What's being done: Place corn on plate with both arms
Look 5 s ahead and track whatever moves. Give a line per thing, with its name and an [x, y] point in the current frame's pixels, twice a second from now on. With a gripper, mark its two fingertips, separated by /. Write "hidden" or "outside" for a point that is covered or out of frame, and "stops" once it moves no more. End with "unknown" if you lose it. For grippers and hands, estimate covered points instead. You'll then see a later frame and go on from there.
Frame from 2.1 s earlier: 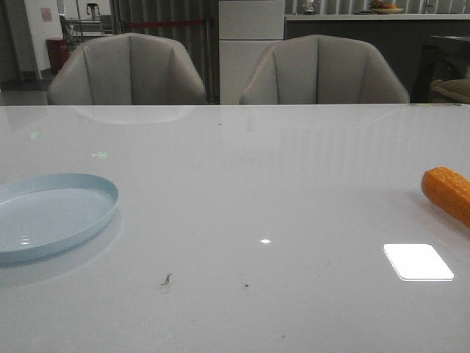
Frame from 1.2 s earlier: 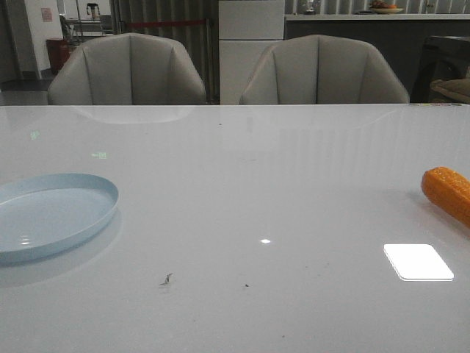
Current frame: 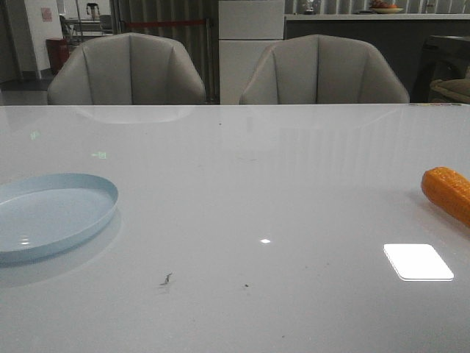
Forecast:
light blue plate: [35, 218] [35, 218] [35, 218] [35, 218] [35, 218] [35, 218] [35, 218] [37, 218] [46, 212] [99, 168] [185, 123]
robot's left gripper: outside outside outside outside outside outside outside outside outside [30, 163]/[39, 161] [135, 121]/[142, 119]

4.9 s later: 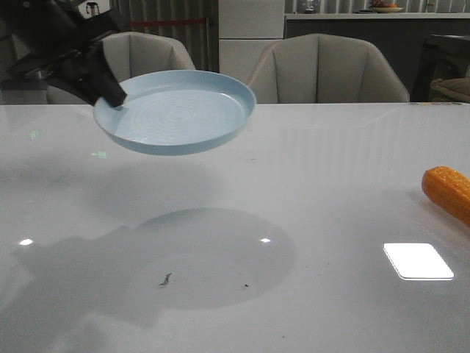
light blue plate: [175, 113] [228, 172] [227, 215] [222, 229] stops
robot's left gripper: [118, 117]/[125, 114] [168, 168]/[175, 166] [168, 211]/[175, 209] [153, 214]/[177, 210] [147, 110]/[169, 109] outside outside outside outside stops
robot's right gripper: outside outside outside outside outside outside outside outside [463, 165]/outside [450, 216]/outside [452, 217]/outside

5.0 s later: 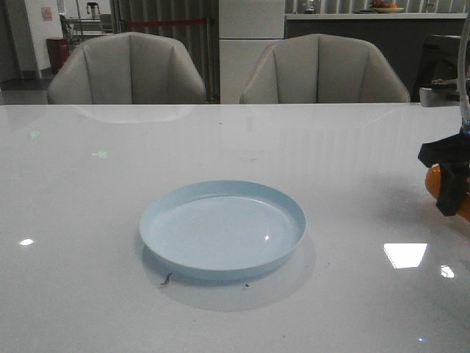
orange corn cob: [464, 197] [367, 105] [259, 135] [252, 167] [244, 199] [239, 218] stops
robot's right gripper: [453, 218]/outside [349, 124]/[376, 116] [240, 159]/[265, 147] [228, 235]/[252, 218] [223, 239]/[251, 220] [208, 176]/[239, 163] outside outside outside outside outside

